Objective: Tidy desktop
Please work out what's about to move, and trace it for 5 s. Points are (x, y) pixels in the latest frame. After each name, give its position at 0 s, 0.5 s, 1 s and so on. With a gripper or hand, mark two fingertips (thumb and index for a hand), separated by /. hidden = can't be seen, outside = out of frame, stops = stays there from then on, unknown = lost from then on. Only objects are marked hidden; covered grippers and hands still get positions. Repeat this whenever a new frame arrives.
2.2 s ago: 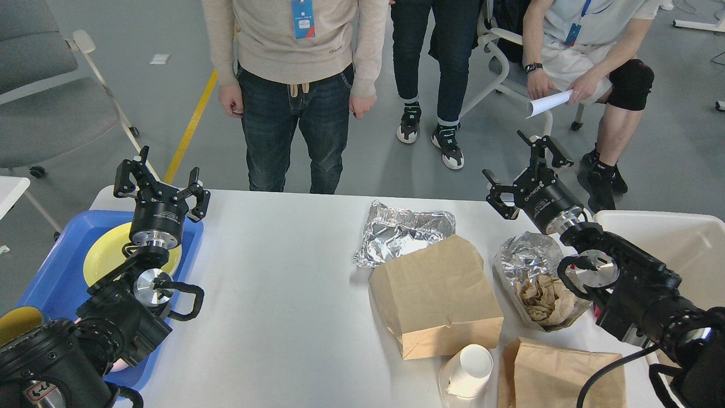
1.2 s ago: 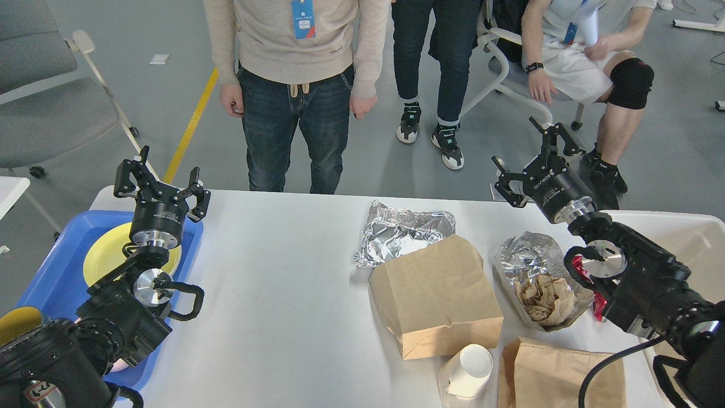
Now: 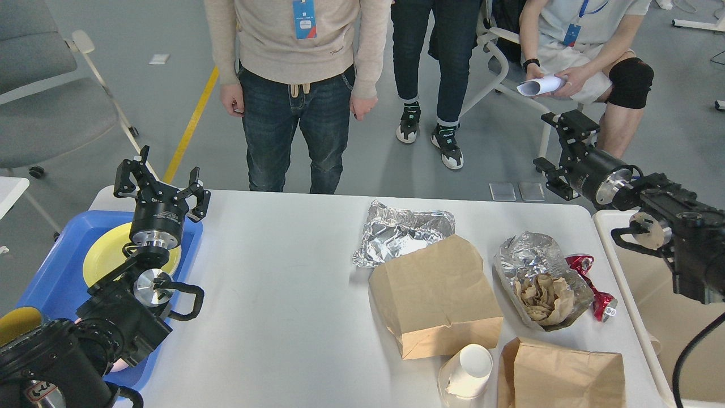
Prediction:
brown paper bag: (435, 298) (435, 298) (435, 298) (435, 298) (435, 298) (435, 298) (435, 298) (436, 297) (442, 292) (442, 269) (466, 206)
empty foil tray: (404, 236) (404, 236) (404, 236) (404, 236) (404, 236) (404, 236) (404, 236) (407, 234) (420, 227) (423, 219) (427, 222)
standing person's left hand: (241, 109)/(237, 114) (246, 116)/(241, 122) (246, 120)/(241, 126) (226, 110)/(222, 116) (216, 109)/(212, 114) (226, 110)/(222, 116) (231, 115)/(227, 121) (234, 116)/(230, 122) (240, 115)/(235, 121) stops
standing person's right hand: (353, 113)/(359, 119) (353, 108)/(359, 114) (349, 101)/(355, 107) (335, 99)/(341, 104) (329, 99)/(335, 105) (335, 102)/(342, 109) (341, 103)/(347, 110) (345, 102)/(352, 108) (348, 99)/(355, 105) (348, 99)/(355, 105) (350, 106)/(357, 112)
robot's right gripper: (550, 114)/(538, 155) (519, 157)/(557, 174) (510, 188)/(559, 191) (468, 175)/(520, 171) (473, 134)/(530, 121) (482, 240)/(531, 232) (474, 289)/(519, 284) (481, 299)/(481, 299) (479, 296)/(479, 296) (471, 282)/(471, 282) (491, 226)/(491, 226)

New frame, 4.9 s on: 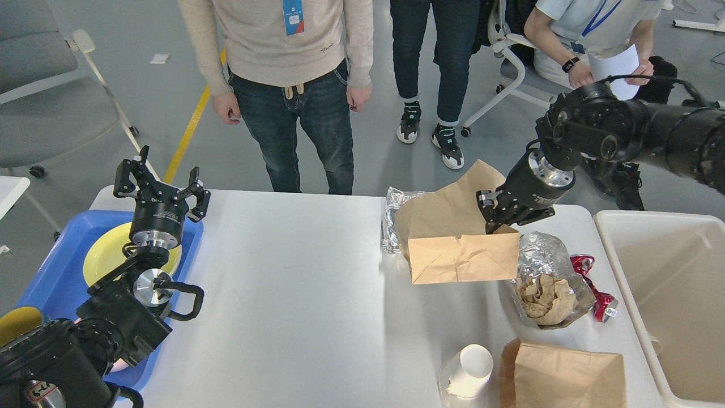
brown paper bag: (458, 228) (489, 142) (616, 122) (683, 254) (688, 337) (688, 343) (688, 343) hidden (688, 343) stops
standing person's left hand: (238, 119)/(233, 125) (246, 122)/(241, 128) (238, 122)/(234, 128) (252, 129)/(247, 135) (284, 134)/(279, 141) (295, 133)/(289, 140) (295, 130)/(289, 137) (285, 132)/(280, 138) (251, 118)/(246, 124) stops
standing person's right hand: (349, 105)/(356, 111) (353, 107)/(360, 113) (346, 102)/(353, 109) (366, 138)/(370, 162) (397, 168)/(412, 186) (408, 163)/(417, 185) (416, 137)/(422, 154) (390, 126)/(396, 138) (359, 122)/(364, 132) stops
robot's right gripper: (483, 245)/(483, 245) (523, 141)/(523, 141) (622, 120)/(622, 120) (705, 251)/outside (706, 270)/outside (598, 190)/(647, 198) (522, 147)/(577, 142) (450, 203)/(491, 200) (432, 229)/(470, 223) (443, 227)/(479, 222) (459, 237)/(478, 235)

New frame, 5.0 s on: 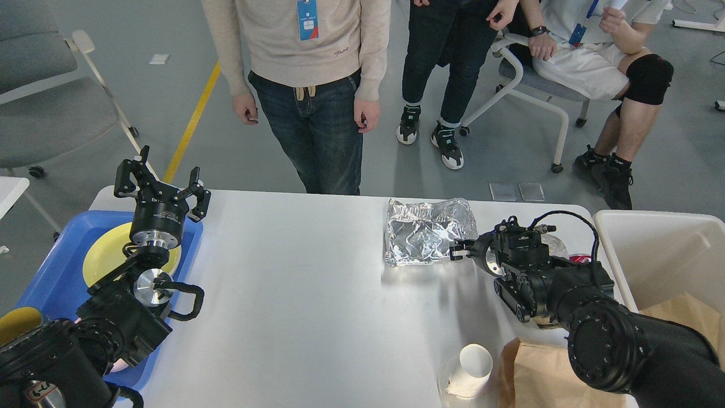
empty foil tray: (431, 232) (423, 230) (421, 231) (481, 171) (542, 110) (602, 139) (676, 257) (673, 303) (669, 308) stops
robot's right gripper: (459, 238)/(477, 235) (466, 243)/(466, 243) (465, 244)/(465, 244) (474, 208)/(474, 208) (566, 90)/(566, 90) (698, 174)/(698, 174) outside (724, 272)/outside (522, 180)/(568, 178) (487, 174)/(538, 161) (526, 187)/(583, 174)

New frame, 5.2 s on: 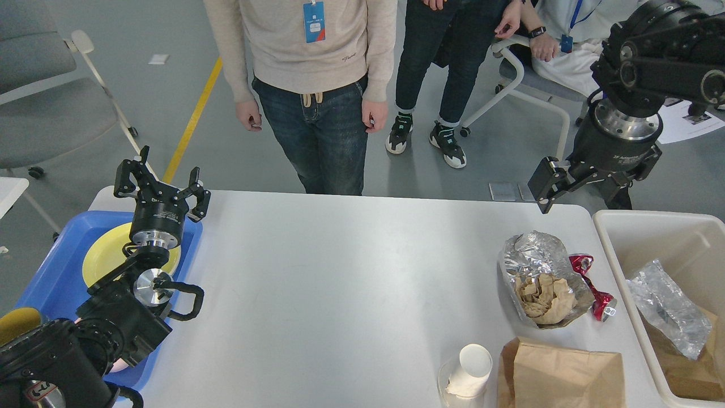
empty foil tray: (669, 308) (669, 308) (669, 308) (669, 308) (669, 308) (669, 308) (669, 308) (669, 308) (669, 308) (664, 319) (660, 325)
foil tray with crumpled paper: (545, 281) (545, 281) (545, 281) (545, 281) (542, 275) (537, 243) (575, 151) (650, 199) (713, 261) (684, 309) (664, 337)
standing person's left hand: (259, 126)/(255, 131) (263, 124)/(258, 129) (260, 121)/(255, 126) (260, 124)/(256, 130) (259, 124)/(255, 130) (266, 107)/(261, 113) (277, 86)/(272, 92) (246, 89)/(241, 94) (220, 91)/(215, 97) (251, 109)/(247, 115) (279, 121)/(274, 128)
standing person's right hand: (364, 122)/(369, 131) (366, 122)/(372, 130) (363, 123)/(368, 132) (364, 119)/(370, 128) (367, 115)/(373, 123) (373, 112)/(377, 120) (375, 112)/(380, 121) (351, 96)/(356, 104) (330, 82)/(335, 90) (356, 97)/(361, 104) (380, 108)/(384, 115)
robot's right gripper: (539, 204)/(596, 191) (556, 257)/(605, 252) (556, 264)/(600, 258) (558, 268)/(576, 265) (564, 270)/(564, 270) (557, 246)/(557, 246) (600, 149)/(600, 149) (669, 143)/(669, 143) outside outside (623, 185)/(675, 194)

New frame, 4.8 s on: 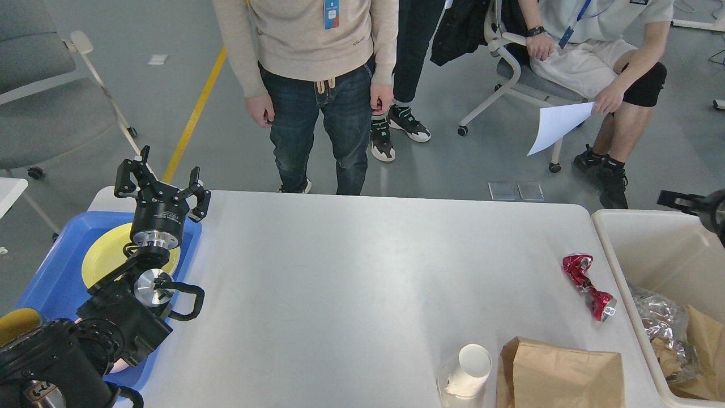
crushed red can: (589, 287) (589, 287) (589, 287) (589, 287) (589, 287) (583, 289) (577, 268) (609, 201) (641, 160) (688, 190) (708, 262)
standing person's left hand: (272, 120)/(267, 127) (290, 122)/(285, 129) stops
standing person's right hand: (373, 107)/(377, 113) (391, 110)/(396, 117) (392, 113)/(397, 120) stops
robot's right gripper: (699, 211)/outside (564, 179)/(615, 180) (543, 123)/(601, 120) (566, 228)/(618, 230) (559, 281)/(602, 271) (558, 285)/(582, 279) (569, 269)/(569, 269) (596, 206)/(596, 206) (622, 151)/(622, 151) (659, 170)/(659, 170) (686, 260)/(716, 264)

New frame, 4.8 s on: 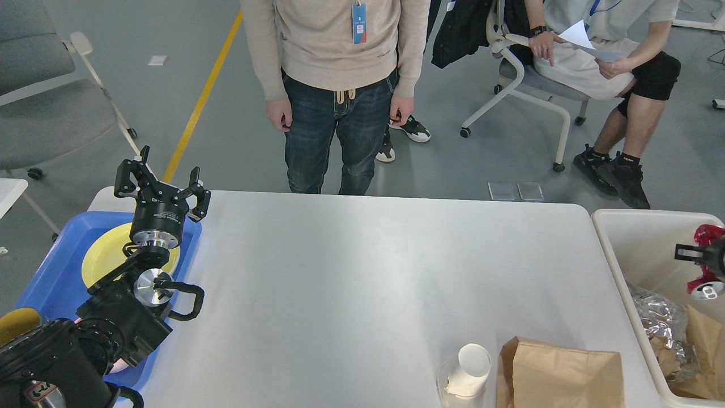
standing person's left hand: (290, 124)/(284, 130) (288, 123)/(283, 130) (287, 123)/(282, 130) (285, 122)/(281, 129) (286, 120)/(282, 127) (287, 119)/(282, 126) (286, 119)/(282, 126) (285, 119)/(281, 126) (282, 119)/(277, 126) (271, 118)/(266, 125) (250, 121)/(246, 127)
standing person's right hand: (391, 118)/(395, 125) (390, 118)/(395, 125) (388, 118)/(394, 125) (387, 118)/(393, 125) (387, 117)/(393, 124) (388, 117)/(394, 124) (388, 117)/(394, 124) (387, 118)/(393, 125) (387, 117)/(392, 125) (378, 113)/(384, 121) (356, 108)/(363, 115)
robot's right gripper: (706, 235)/(706, 235) (663, 274)/(710, 285) (651, 248)/(700, 259) (574, 213)/(621, 212) (539, 225)/(594, 219) (506, 303)/(556, 302) (472, 333)/(518, 333) (459, 356)/(505, 354) (453, 367)/(499, 365) (453, 375)/(498, 373) (453, 378)/(499, 376)

